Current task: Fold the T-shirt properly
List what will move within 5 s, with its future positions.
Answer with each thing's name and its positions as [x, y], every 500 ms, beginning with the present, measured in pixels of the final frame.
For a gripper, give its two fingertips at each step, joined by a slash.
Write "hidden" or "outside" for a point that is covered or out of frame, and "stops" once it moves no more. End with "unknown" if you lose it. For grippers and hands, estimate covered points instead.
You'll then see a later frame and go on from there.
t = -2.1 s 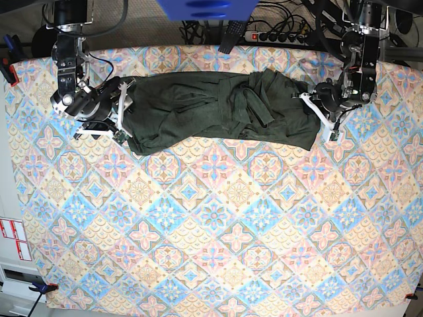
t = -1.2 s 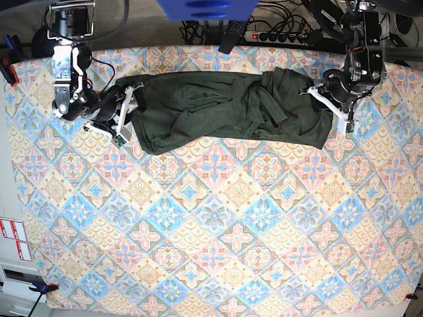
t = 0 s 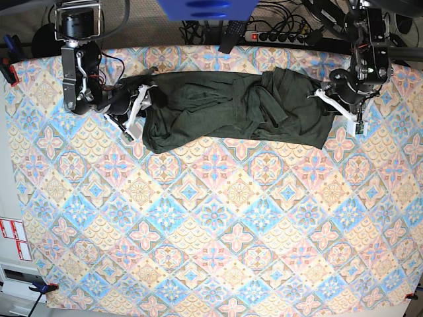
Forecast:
dark green T-shirt: [233, 108] [241, 108] [197, 109] [186, 112] [206, 114] [219, 109] [225, 110] [221, 111] [219, 114] stops
robot's left gripper: [330, 108]/[321, 108] [345, 113]/[335, 114] [346, 114]/[337, 116] [347, 114]/[337, 116] [348, 114]/[339, 116] [353, 114]/[344, 116] [353, 114]/[344, 116] [351, 110]/[343, 113] [351, 114]/[342, 116] stops
robot's right gripper: [165, 94]/[153, 102] [178, 93]/[175, 94] [122, 110]/[121, 110] [116, 135]/[114, 136] [187, 129]/[185, 130] [220, 116]/[219, 118] [234, 96]/[232, 104] [198, 127]/[195, 135] [208, 120]/[205, 127] [173, 135]/[169, 141] [171, 125]/[164, 134]

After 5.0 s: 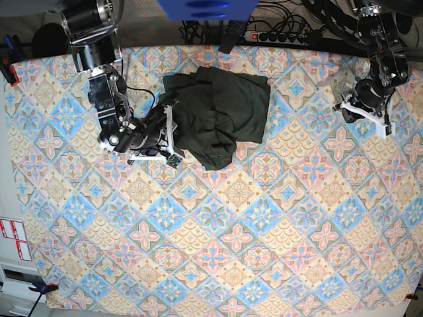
dark green T-shirt: [217, 114] [217, 114] [218, 113] [220, 112] [221, 110] [220, 109] [220, 108] [221, 108] [221, 108] [228, 106] [230, 105]
robot's left gripper: [351, 114]/[342, 116] [351, 114]/[342, 117] [349, 117]/[340, 119] [347, 117]/[338, 119] [347, 117]/[339, 119] [347, 116]/[339, 119] [347, 117]/[338, 119] [347, 117]/[338, 119] [347, 117]/[339, 120] [347, 117]/[339, 120] [340, 117]/[332, 119]
robot's right gripper: [171, 125]/[164, 134] [182, 130]/[172, 144] [180, 126]/[165, 142] [195, 119]/[182, 136] [218, 91]/[212, 104] [201, 125]/[192, 139] [189, 116]/[181, 128] [189, 112]/[181, 122] [198, 114]/[198, 115] [232, 111]/[231, 112] [234, 115]/[230, 122]

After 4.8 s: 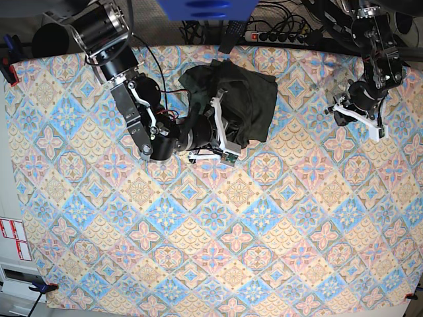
dark green T-shirt: [231, 105] [227, 106] [226, 106] [228, 105] [228, 105] [226, 105] [224, 105] [224, 105] [222, 105] [224, 105] [226, 105]
robot's left gripper: [344, 117]/[335, 119] [341, 118]/[332, 121] [340, 118]/[332, 121] [340, 118]/[331, 121] [340, 119]/[332, 121] [297, 127]/[287, 126] [262, 122]/[240, 115] [244, 112]/[228, 109] [239, 113]/[238, 113] [269, 121]/[268, 121] [298, 122]/[297, 122]
robot's right gripper: [231, 116]/[230, 117] [201, 112]/[196, 120] [192, 100]/[187, 107] [222, 84]/[218, 92] [234, 86]/[233, 95] [208, 121]/[204, 129] [179, 127]/[174, 135] [177, 129]/[172, 137] stops

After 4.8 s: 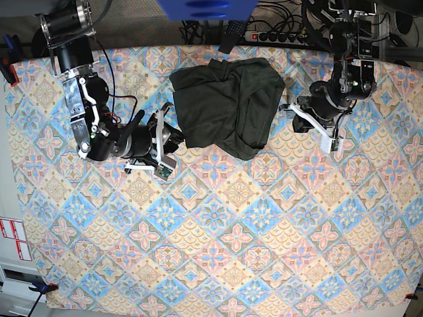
dark green T-shirt: [226, 105] [226, 105] [226, 105] [224, 105] [221, 106] [219, 108] [217, 109] [217, 110] [214, 113] [208, 119] [208, 123]
robot's left gripper: [291, 124]/[290, 124] [271, 107]/[270, 107] [248, 95]/[247, 95] [253, 93]/[253, 93] [262, 94]/[261, 94] [261, 117]/[260, 117] [239, 80]/[238, 80] [246, 77]/[245, 77] [248, 102]/[247, 102] [240, 135]/[239, 135] [235, 143]/[234, 143]
robot's right gripper: [176, 131]/[170, 138] [170, 133]/[165, 141] [214, 125]/[211, 130] [198, 130]/[196, 134] [172, 131]/[170, 135] [149, 136]/[146, 140] [155, 137]/[151, 140] [176, 138]/[173, 142] [172, 118]/[169, 122] [166, 100]/[163, 104] [153, 113]/[150, 116]

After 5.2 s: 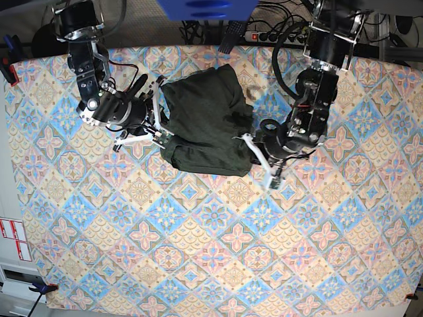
dark green T-shirt: [208, 124] [209, 124] [210, 125] [197, 133] [181, 143] [148, 161] [116, 178] [111, 183] stops
robot's left gripper: [250, 150]/[250, 150] [320, 146]/[319, 146] [324, 142]/[323, 142] [322, 143]/[321, 143] [322, 143]/[321, 143] [322, 145]/[321, 146] [322, 144]/[321, 144] [321, 139]/[320, 139] [320, 113]/[320, 113] [318, 70]/[317, 70] [319, 22]/[318, 22]
robot's right gripper: [158, 116]/[156, 118] [205, 102]/[204, 105] [218, 104]/[217, 107] [226, 91]/[225, 92] [188, 115]/[187, 115] [134, 140]/[133, 141] [130, 157]/[129, 158] [123, 172]/[122, 172] [107, 130]/[106, 130] [100, 75]/[99, 75] [92, 23]/[92, 23]

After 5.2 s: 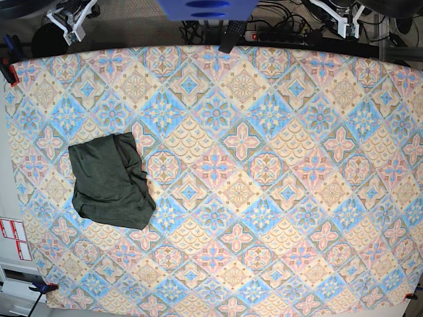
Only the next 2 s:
robot's left gripper: [320, 13]/[319, 13] outside outside [286, 1]/[286, 1] [271, 10]/[270, 10]
robot's right gripper: [97, 3]/[96, 3] outside outside outside [164, 0]/[163, 0]

